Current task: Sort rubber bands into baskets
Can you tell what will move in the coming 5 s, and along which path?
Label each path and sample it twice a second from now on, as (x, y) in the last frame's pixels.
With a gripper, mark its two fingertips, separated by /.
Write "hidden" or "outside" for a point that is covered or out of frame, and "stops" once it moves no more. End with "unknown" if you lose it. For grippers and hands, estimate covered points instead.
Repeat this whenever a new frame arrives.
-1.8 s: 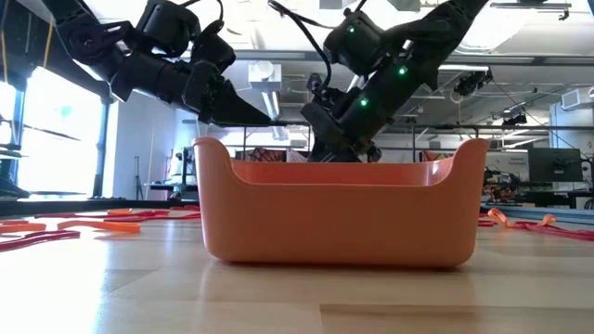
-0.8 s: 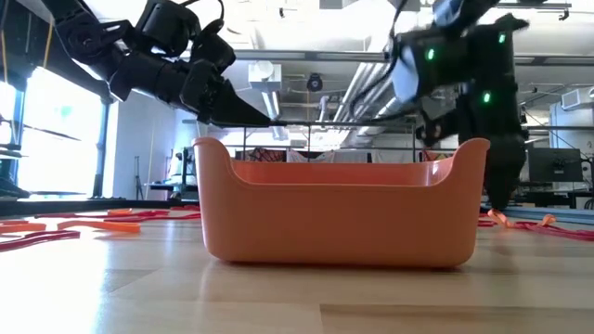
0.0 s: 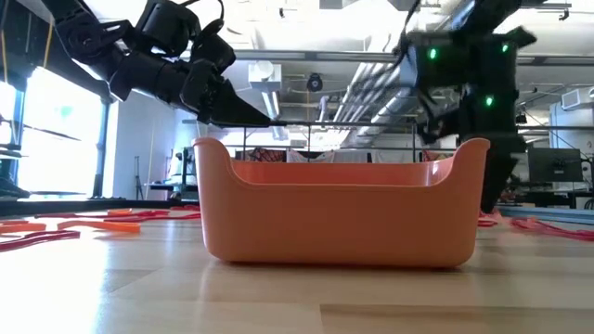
orange rubber band: (504, 217) (440, 160) (339, 153) hidden hidden hidden hidden hidden hidden hidden hidden
robot's right gripper: (488, 211)/(488, 210) (422, 157)/(422, 157) (328, 142)/(328, 142) (316, 176)/(317, 176) (295, 165)/(306, 166) (325, 175)/(326, 175) (408, 166)/(408, 166) outside outside outside outside

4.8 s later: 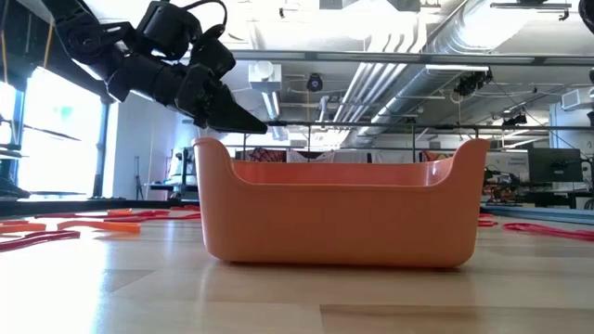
orange rubber band: hidden hidden hidden hidden hidden hidden hidden (384, 139) (343, 155) hidden hidden
robot's right gripper: outside outside outside outside outside outside (590, 136)/(590, 136) (400, 136)/(400, 136) (338, 154)/(338, 154) (309, 190)/(309, 190) (304, 197)/(311, 196)

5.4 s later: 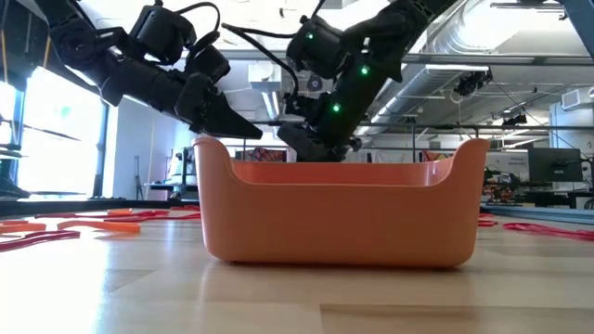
orange rubber band: (100, 226) (100, 226) (100, 226) (100, 226) (100, 226) (100, 226) (100, 226) (100, 226) (100, 226) (100, 226) (142, 203)
robot's left gripper: (262, 136)/(262, 136) (261, 139)/(260, 139) (252, 153)/(251, 152) (242, 183)/(242, 183) (261, 186)/(263, 186) (263, 183)/(264, 183) (258, 174)/(260, 174) (244, 143)/(245, 143) (156, 149)/(153, 147) (93, 223)/(78, 224) (91, 230)/(89, 230)
robot's right gripper: (296, 185)/(303, 183) (302, 183)/(306, 182) (327, 191)/(327, 191) (331, 167)/(331, 167) (378, 185)/(378, 185) (384, 197)/(384, 197) (393, 199)/(393, 199) (364, 168)/(364, 168) (363, 152)/(363, 152) stops

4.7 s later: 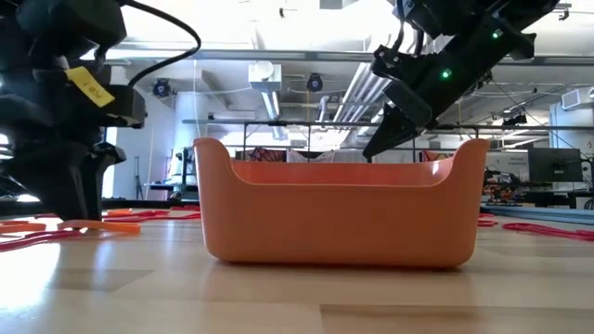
orange rubber band: (100, 226) (171, 188) (241, 149) (284, 145) (304, 160) hidden hidden hidden hidden hidden hidden
robot's left gripper: (92, 230)/(79, 232) (124, 207)/(123, 207) (239, 137)/(239, 137) (279, 146)/(279, 146) (299, 166)/(299, 166) (304, 168)/(305, 170) (313, 139)/(315, 141) (237, 127)/(239, 127) (145, 159)/(151, 160) (130, 180)/(135, 183) (131, 207)/(128, 211)
robot's right gripper: (366, 155)/(366, 155) (366, 155)/(366, 155) (367, 157)/(367, 157) (366, 156)/(366, 156) (367, 151)/(367, 151) (378, 168)/(378, 168) (374, 186)/(374, 186) (376, 180)/(376, 180) (383, 176)/(383, 176) stops

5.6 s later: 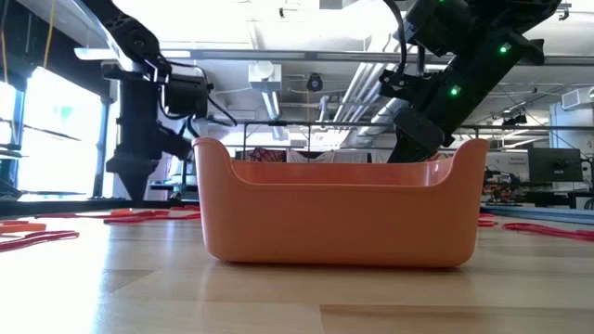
orange rubber band: (122, 212) (122, 212) (122, 212) (126, 212) (129, 212) (129, 212) (129, 212) (127, 212) (168, 179) (239, 140) (283, 133)
robot's left gripper: (139, 201)/(139, 202) (128, 196)/(125, 198) (134, 198)/(129, 202) (127, 210)/(123, 212) (167, 184)/(167, 184) (149, 192)/(143, 195) (150, 196)/(141, 199) (137, 212)/(130, 214) (165, 185)/(165, 185) (252, 137)/(252, 137) (286, 147)/(286, 147)

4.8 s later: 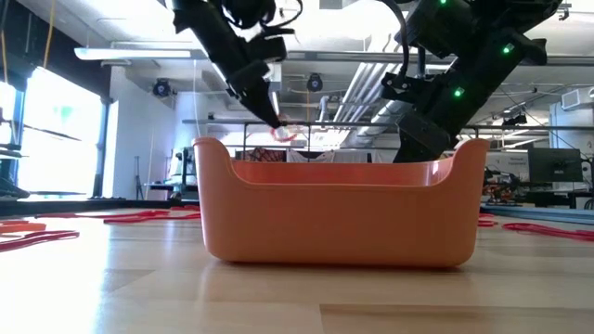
robot's left gripper: (278, 128)/(278, 128) (291, 161)/(291, 162) (293, 155)/(294, 158) (320, 132)/(321, 133) (337, 111)/(338, 111) (341, 104)/(342, 104) (337, 111)/(339, 111) (316, 133)/(317, 133) (273, 94)/(273, 92) (257, 100)/(258, 97) (255, 103)/(255, 101)
robot's right gripper: (389, 180)/(389, 180) (388, 180)/(388, 180) (388, 180)/(388, 180) (401, 180)/(401, 180) (523, 180)/(522, 180) outside outside outside outside outside outside

